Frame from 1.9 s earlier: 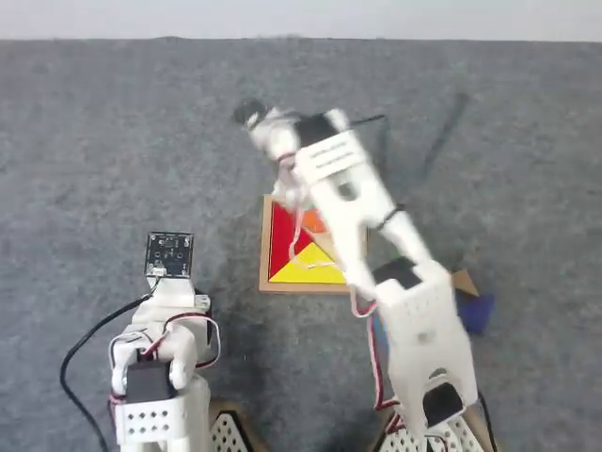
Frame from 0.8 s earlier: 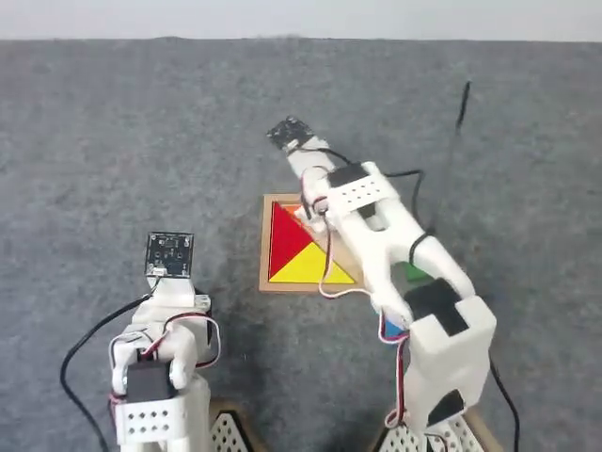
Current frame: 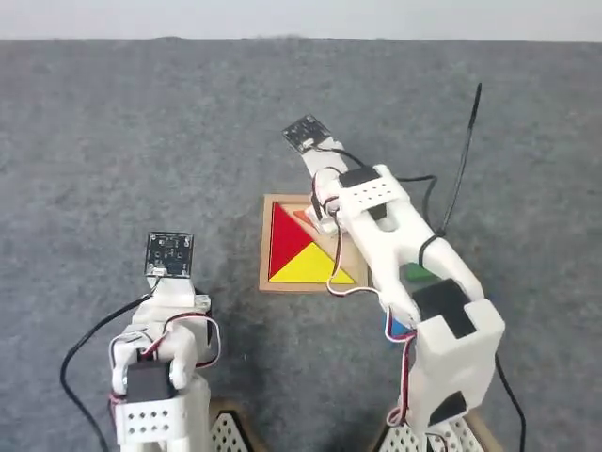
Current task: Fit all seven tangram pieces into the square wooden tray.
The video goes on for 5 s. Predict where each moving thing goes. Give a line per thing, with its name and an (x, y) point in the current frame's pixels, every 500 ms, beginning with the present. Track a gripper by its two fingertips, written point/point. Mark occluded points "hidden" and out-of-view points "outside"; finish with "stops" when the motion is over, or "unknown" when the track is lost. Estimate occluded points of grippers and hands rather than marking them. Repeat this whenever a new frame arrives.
orange parallelogram: (322, 223) (325, 227) (325, 227) (325, 227) (325, 232) (324, 237) (325, 239) (326, 241) (326, 241) (336, 255) (349, 268)
square wooden tray: (314, 244) (314, 244) (314, 244) (314, 244) (313, 246) (312, 247) (312, 248) (312, 248) (312, 248) (313, 251) (319, 258)
large red triangle: (286, 241) (286, 241) (286, 241) (286, 241) (285, 242) (283, 244) (283, 244) (283, 244) (283, 244) (284, 247) (291, 254)
large yellow triangle: (311, 268) (311, 268) (311, 268) (311, 268) (310, 270) (309, 272) (309, 272) (309, 272) (309, 272) (309, 276) (314, 283)
right gripper: (327, 227)/(336, 221) (346, 250)/(355, 245) (341, 221)/(350, 216) (330, 213)/(339, 207) (325, 215)/(333, 210) (320, 218)/(328, 212) (310, 224)/(319, 218) (299, 232)/(308, 225) (309, 224)/(317, 218) (317, 236)/(325, 229) (335, 247)/(344, 240)

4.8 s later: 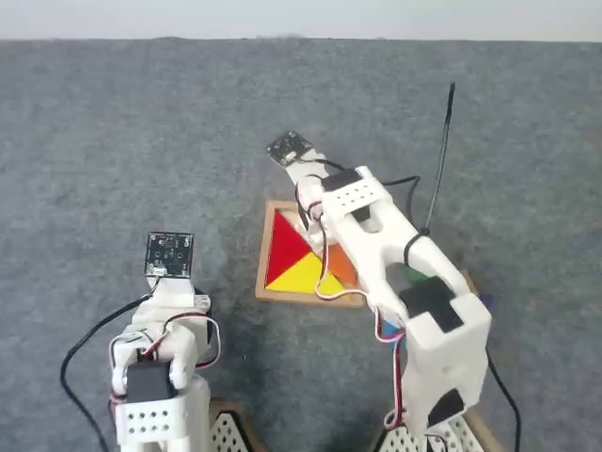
orange parallelogram: (342, 264) (358, 274) stops
square wooden tray: (314, 253) (326, 266) stops
large red triangle: (285, 250) (299, 260) stops
large yellow triangle: (309, 278) (322, 290) stops
dark purple triangle: (471, 313) hidden (473, 319) (473, 319) (473, 319) (475, 321) (476, 324) stops
right gripper: (322, 243)/(330, 236) (356, 252)/(364, 247) (363, 236)/(373, 231) (403, 258)/(415, 255) (418, 268)/(434, 265) (445, 284)/(465, 284) (475, 292)/(494, 298) (504, 298)/(521, 310) (520, 302)/(535, 316) (527, 304)/(541, 319) (519, 304)/(534, 318)

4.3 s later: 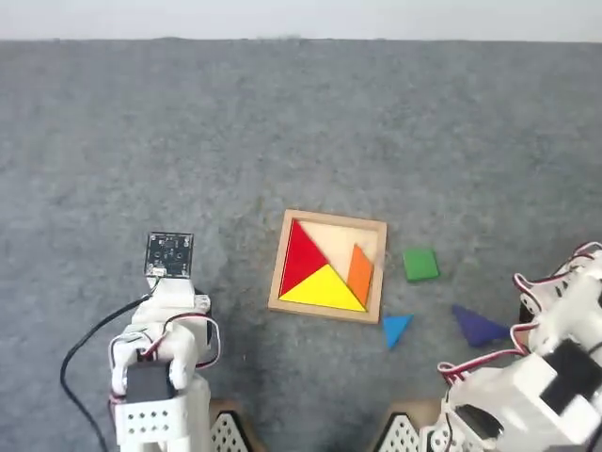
right gripper: (530, 304)/(544, 320) (522, 304)/(537, 318) (515, 303)/(530, 317) (520, 305)/(534, 318) (524, 304)/(535, 316) (523, 303)/(534, 315) (521, 303)/(532, 315) (521, 302)/(533, 313) (524, 299)/(535, 311) (527, 296)/(538, 308) (454, 274)/(467, 280)

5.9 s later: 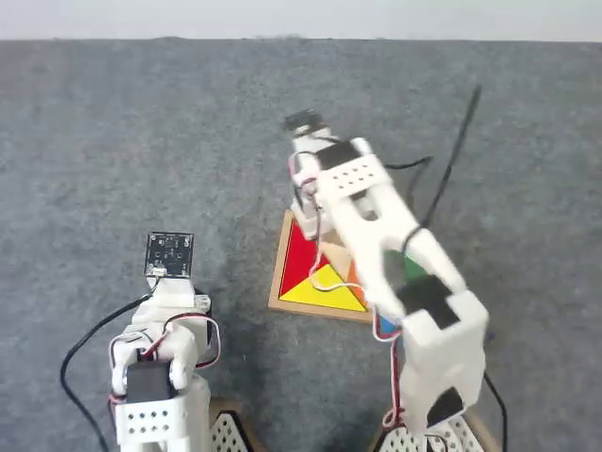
small brown triangle: (333, 235) (332, 245) (340, 256) (339, 256) (339, 256) (339, 256) (342, 265) stops
right gripper: (322, 235)/(339, 229) (321, 243)/(338, 237) (328, 253)/(345, 249) (328, 253)/(346, 250) (327, 253)/(347, 250) (326, 239)/(347, 236) (328, 253)/(342, 249) (348, 253)/(360, 250) (372, 241)/(384, 238) (378, 245)/(389, 243) (364, 262)/(374, 259)

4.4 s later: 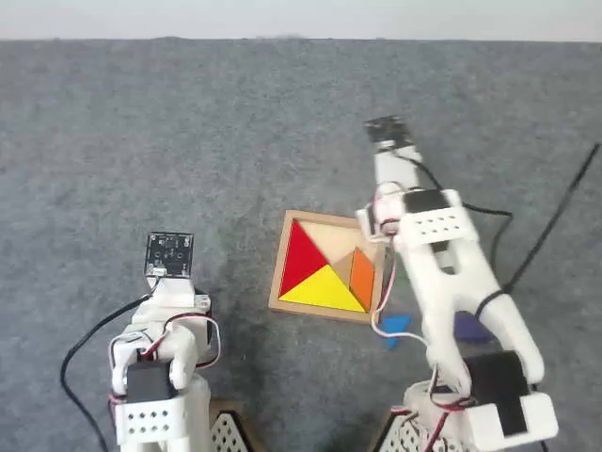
green square: (420, 264) hidden hidden hidden hidden (413, 262) (375, 252) (337, 242) (330, 242) stops
right gripper: (381, 242)/(392, 239) (364, 259)/(374, 256) (362, 276)/(372, 273) (375, 272)/(391, 268) (392, 262)/(415, 258) (398, 253)/(427, 248) (360, 249)/(387, 240) (323, 245)/(348, 231) (316, 247)/(341, 232) (315, 248)/(342, 232) (316, 238)/(339, 225)

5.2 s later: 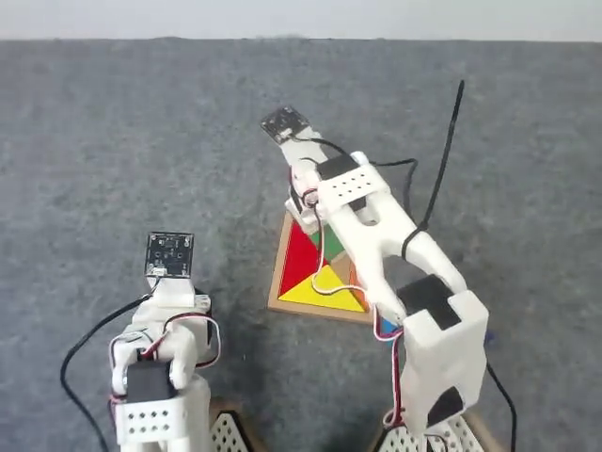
dark purple triangle: (468, 324) hidden (468, 324) hidden hidden hidden (466, 320) hidden hidden hidden (450, 310)
right gripper: (316, 233)/(337, 221) (324, 249)/(335, 241) (387, 247)/(402, 242) (410, 278)/(429, 271) (434, 309)/(457, 300) (455, 332)/(481, 321) (467, 327)/(495, 319) (462, 332)/(487, 323) (458, 335)/(479, 325) (453, 327)/(473, 318) (440, 306)/(459, 298)

